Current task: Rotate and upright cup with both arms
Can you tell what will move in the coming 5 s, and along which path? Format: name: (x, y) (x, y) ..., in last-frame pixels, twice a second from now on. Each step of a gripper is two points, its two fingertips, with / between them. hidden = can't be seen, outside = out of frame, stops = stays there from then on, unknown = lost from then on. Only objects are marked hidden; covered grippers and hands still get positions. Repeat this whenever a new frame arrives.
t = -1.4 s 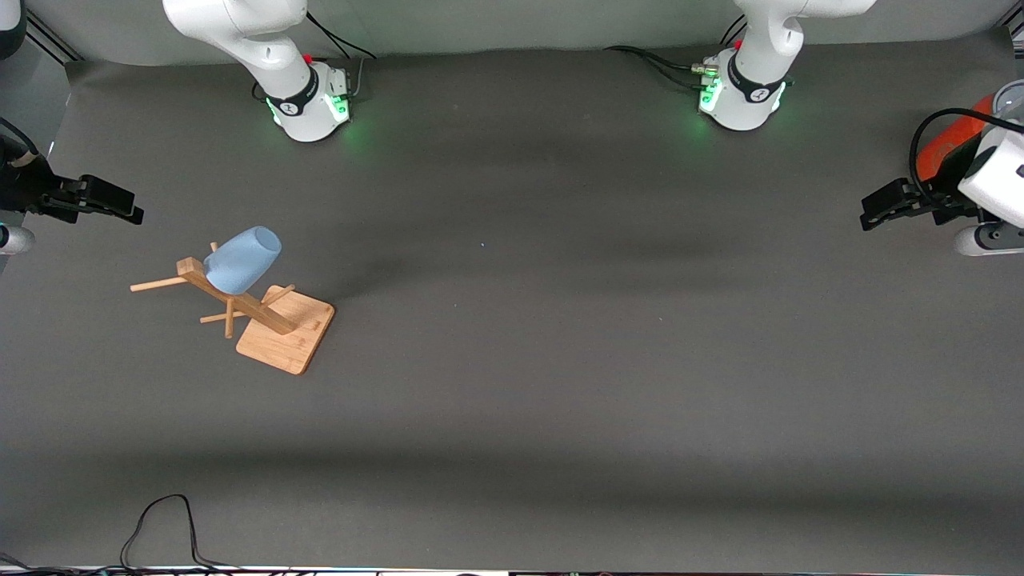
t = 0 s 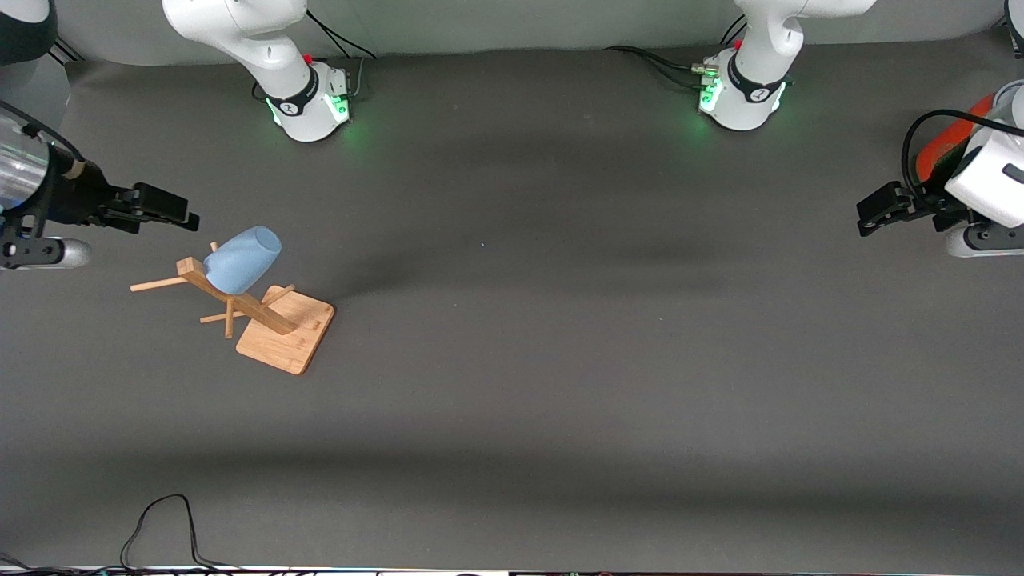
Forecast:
robot's right gripper: (140, 226)/(194, 224) (149, 223)/(202, 219) (215, 220)/(260, 213) (263, 234)/(306, 227) (279, 231)/(322, 240) (228, 208)/(266, 225) (232, 217)/(266, 239) (239, 230)/(271, 256) (251, 242)/(281, 268) (255, 246)/(278, 268) (268, 241)/(287, 267)

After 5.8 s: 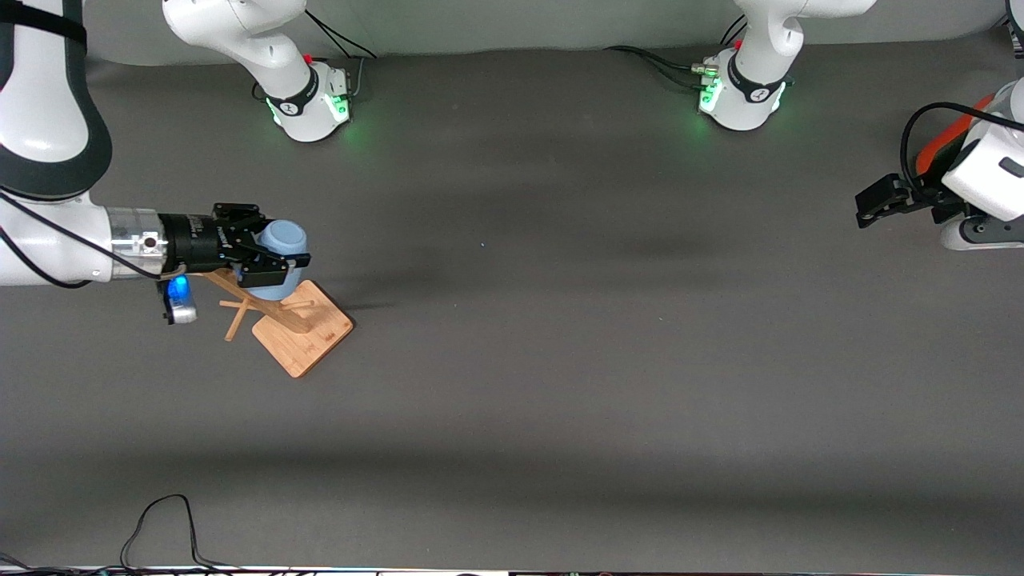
light blue cup: (275, 259) (310, 245) (378, 247) (454, 281) (515, 318) (551, 315) (575, 307) stops
robot's left gripper: (862, 222)/(932, 218) (863, 221)/(933, 216) (866, 220)/(938, 215) (868, 228)/(940, 223) (858, 247)/(926, 243) (851, 259)/(915, 254) (835, 264)/(889, 251) (827, 279)/(867, 246) (773, 313)/(796, 265) (690, 332)/(702, 283) (629, 362)/(630, 316)
robot's right gripper: (294, 228)/(310, 258) (327, 211)/(343, 244) (399, 209)/(417, 238) (464, 252)/(489, 277) (519, 298)/(550, 311) (541, 299)/(574, 296) (553, 302)/(579, 294) (542, 303)/(578, 287) (509, 281)/(553, 267) (371, 252)/(427, 241) (265, 241)/(325, 230)

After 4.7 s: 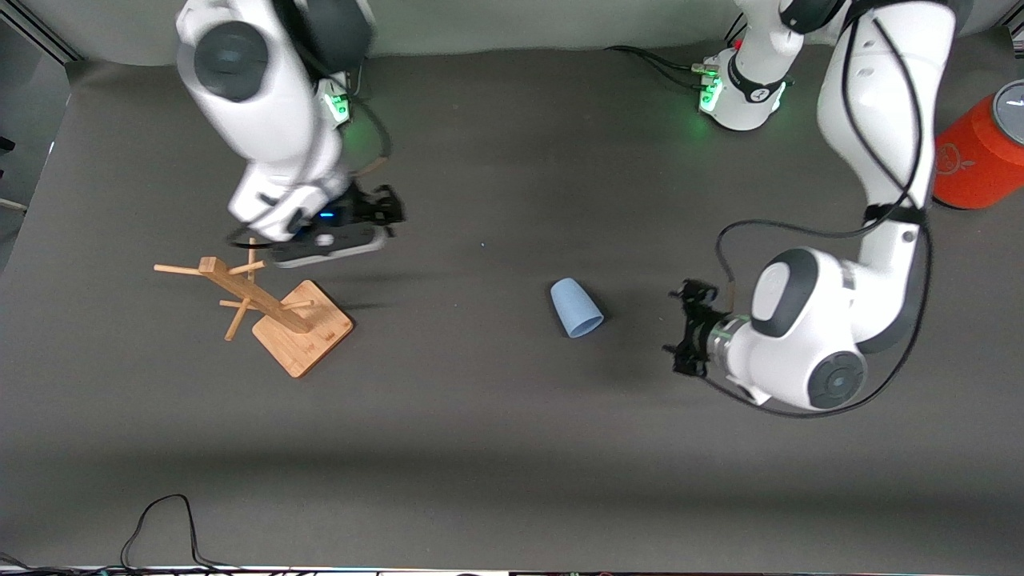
light blue cup: (576, 307) (576, 307) (573, 309) (574, 314) (575, 321) (590, 350) (570, 329) (556, 311) (555, 311) (557, 327) (556, 334)
robot's left gripper: (668, 344)/(674, 295) (604, 353)/(606, 311) (577, 319)/(579, 297) (577, 304)/(577, 304) (579, 309)/(579, 309) (586, 338)/(586, 338) (562, 310)/(562, 310) (551, 292)/(551, 292) (551, 291)/(550, 289) (554, 302)/(546, 276) (553, 306)/(544, 269)
robot's right gripper: (332, 245)/(390, 233) (235, 234)/(296, 224) (199, 230)/(259, 223) (159, 223)/(219, 219) (151, 220)/(211, 217) (126, 223)/(185, 218) (131, 223)/(190, 217) (139, 223)/(198, 216) (143, 227)/(202, 221) (146, 229)/(205, 223) (154, 232)/(212, 225)

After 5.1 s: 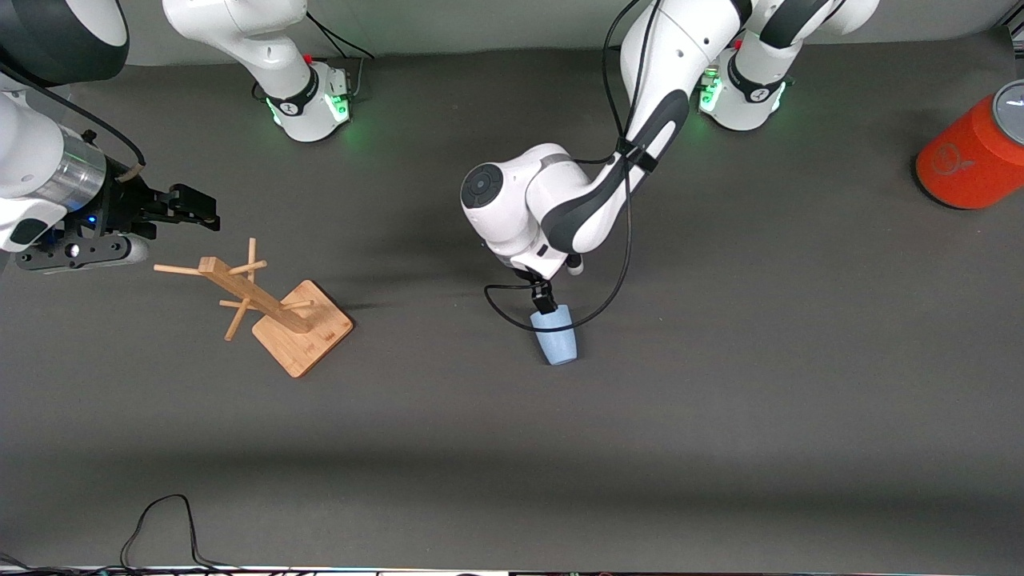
robot's left gripper: (553, 306)/(544, 269) (553, 306)/(544, 269) (552, 307)/(547, 269) (553, 308)/(548, 269) (553, 308)/(548, 269) (546, 314)/(543, 275) (544, 307)/(545, 267) (541, 320)/(540, 280) (544, 326)/(542, 288) (547, 326)/(545, 301) (547, 320)/(547, 315)

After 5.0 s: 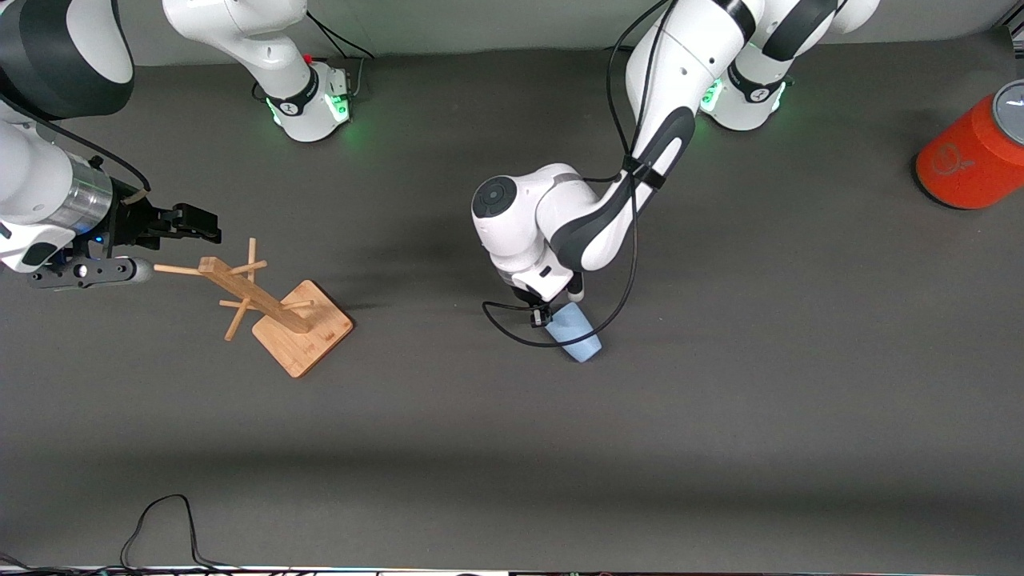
light blue cup: (573, 331) (576, 333) (576, 333) (576, 333) (576, 333) (591, 320) (592, 314) (574, 287) hidden hidden (560, 245)
robot's left gripper: (547, 320)/(547, 315) (554, 313)/(554, 312) (562, 319)/(561, 292) (569, 333)/(565, 296) (572, 341)/(569, 306) (571, 334)/(571, 324) (570, 326)/(570, 324) (551, 299)/(551, 296) (514, 276)/(516, 274) (525, 255)/(528, 253) (541, 242)/(544, 241)

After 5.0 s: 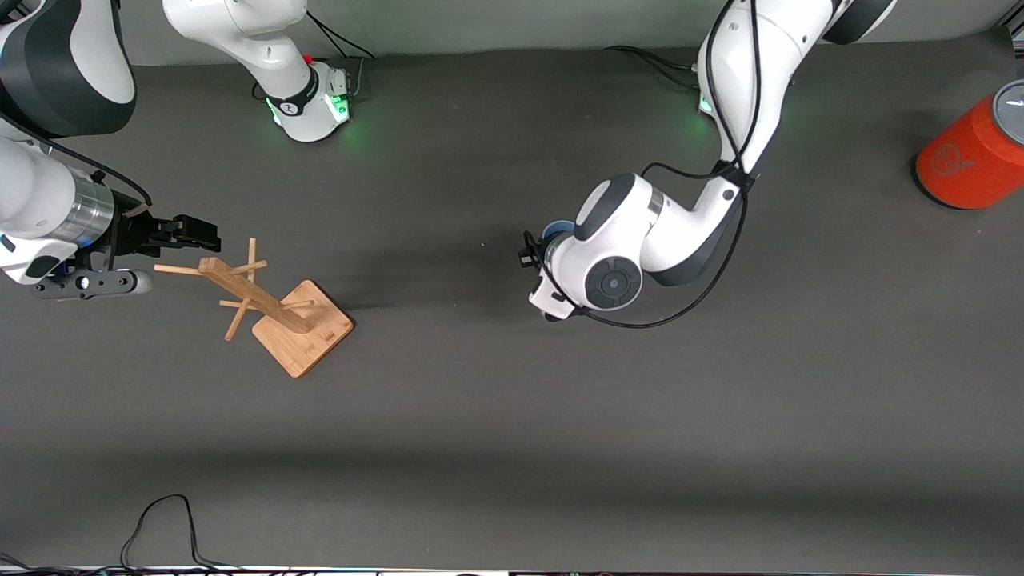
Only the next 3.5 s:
robot's left gripper: (540, 242)/(544, 241) (533, 251)/(536, 250) (522, 259)/(545, 251) (518, 276)/(560, 256) (649, 345)/(694, 315) (823, 349)/(884, 331) (900, 308)/(971, 300) (924, 244)/(997, 242)
robot's right gripper: (161, 250)/(216, 246) (162, 251)/(217, 247) (162, 251)/(218, 247) (162, 252)/(218, 247) (161, 252)/(216, 248) (143, 256)/(200, 252) (118, 255)/(177, 252) (130, 252)/(188, 247)

